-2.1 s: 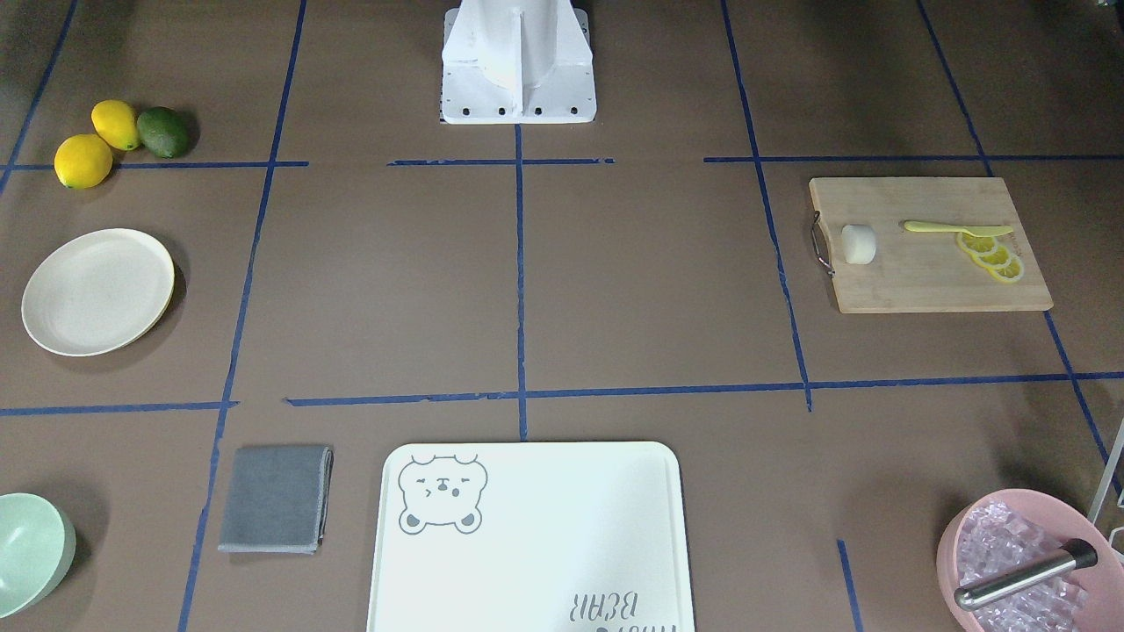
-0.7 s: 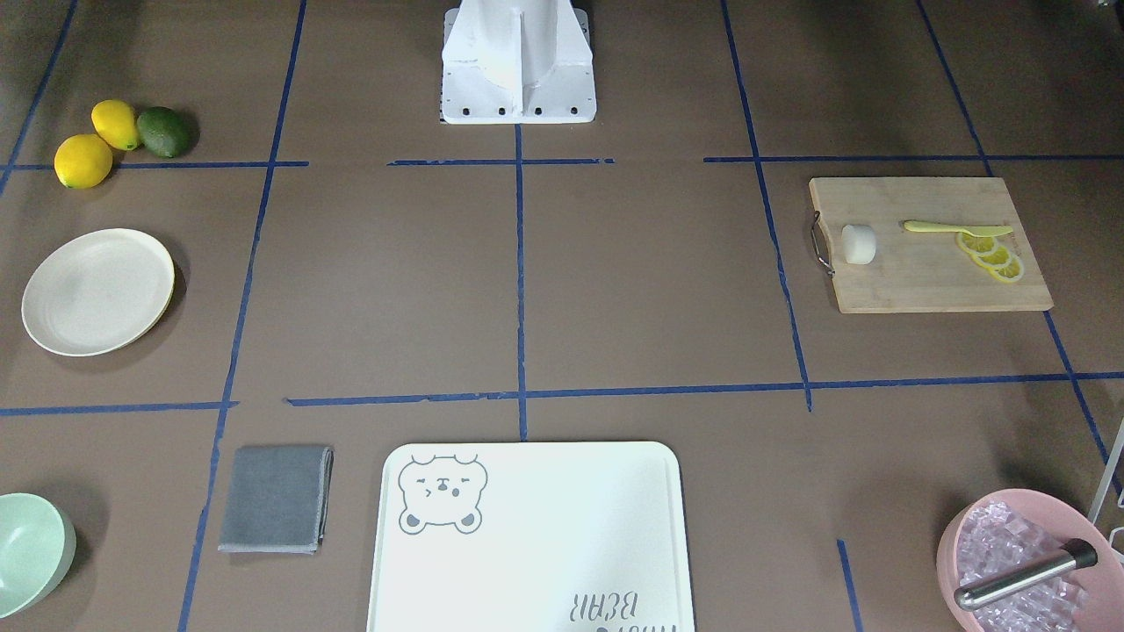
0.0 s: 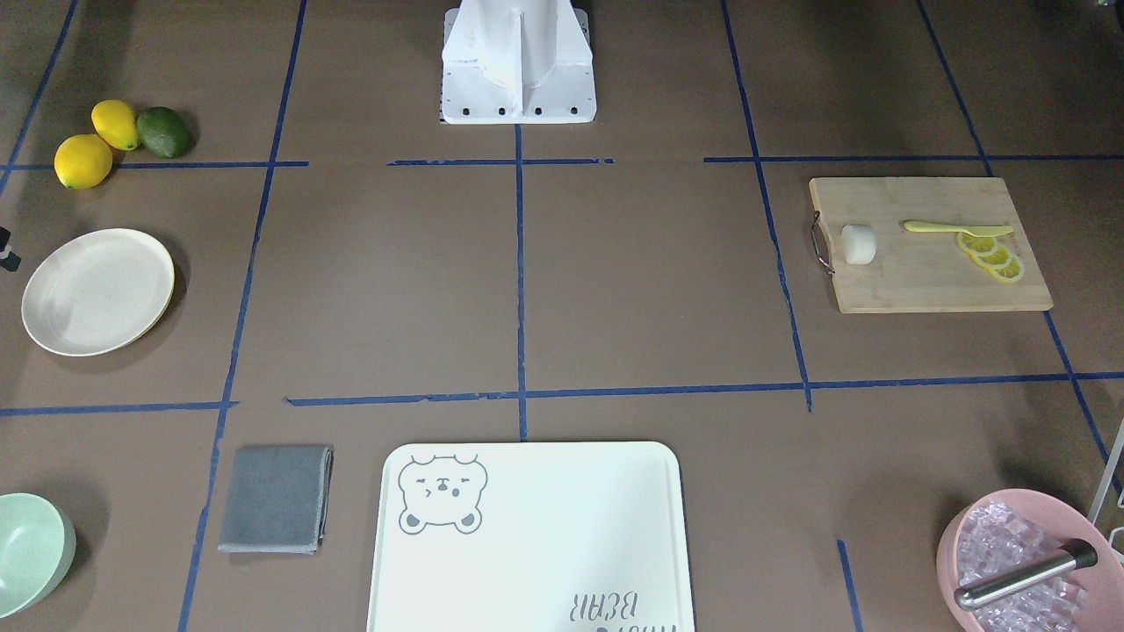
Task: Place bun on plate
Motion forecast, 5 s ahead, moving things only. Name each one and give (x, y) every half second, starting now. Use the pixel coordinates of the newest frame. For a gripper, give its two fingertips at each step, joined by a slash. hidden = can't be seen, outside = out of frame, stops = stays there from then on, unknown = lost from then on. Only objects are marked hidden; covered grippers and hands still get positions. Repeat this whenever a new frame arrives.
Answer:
round white plate: (98, 291) (98, 291) (103, 292) (117, 293) (175, 295) (303, 298) (432, 302) (507, 296) (531, 288) stops
robot's right gripper: (5, 270)/outside (39, 285)/outside (48, 294)/outside (36, 299)/(32, 300) (76, 315)/(72, 316) (208, 334)/(205, 335) (371, 320)/(368, 321) (454, 304)/(451, 304) (474, 292)/(471, 293) (484, 292)/(456, 297) (407, 312)/(340, 317)

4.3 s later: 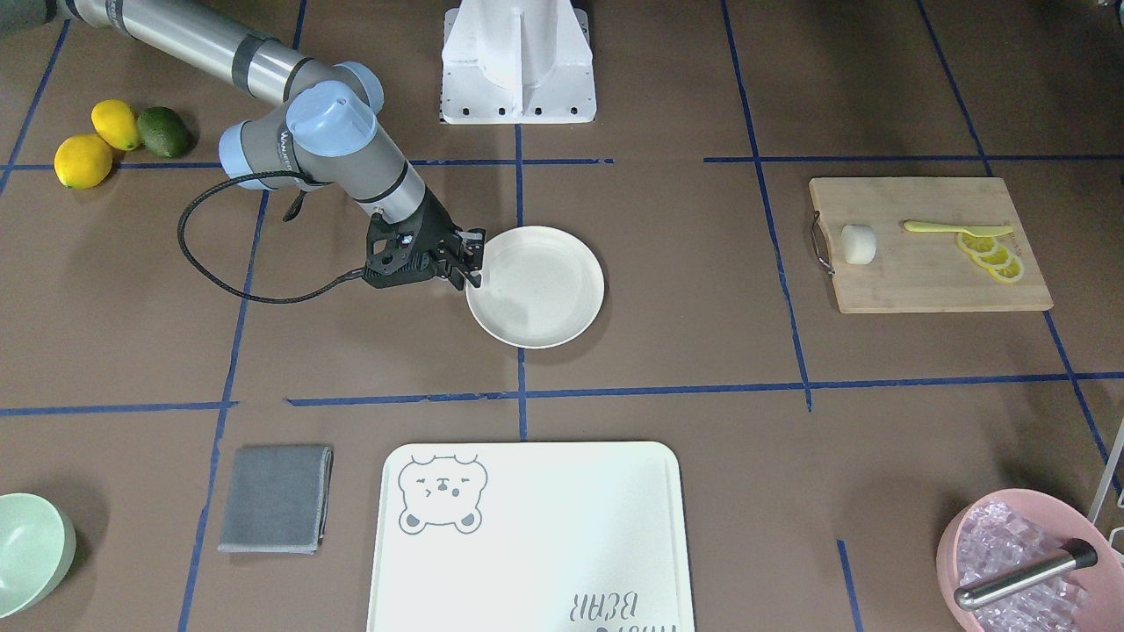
robot's left gripper: outside/(1119, 186) outside/(1119, 186) outside/(1119, 186) outside/(1121, 186) outside outside/(1122, 216) (1075, 253)/(1010, 239) (971, 262)/(911, 256) (917, 257)/(859, 254) (889, 253)/(834, 248) (870, 252)/(832, 249)
robot's right gripper: (479, 290)/(470, 292) (452, 303)/(395, 309) (261, 329)/(180, 339) outside outside outside outside outside stops

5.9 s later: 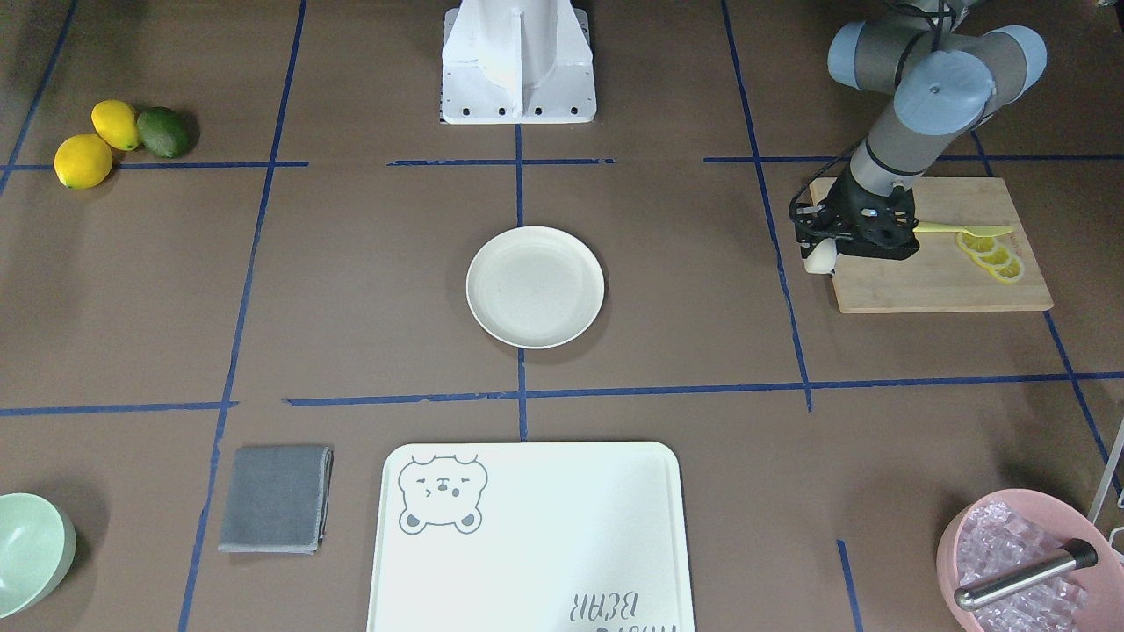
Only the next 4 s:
small white bun: (820, 256) hidden hidden hidden (530, 276) stops
robot's left gripper: (822, 261)/(799, 259) (687, 253)/(664, 253) (553, 263)/(529, 265) (538, 283)/(511, 285) (559, 282)/(499, 287) (661, 249)/(597, 248) (929, 237)/(858, 223) outside/(1083, 210) outside

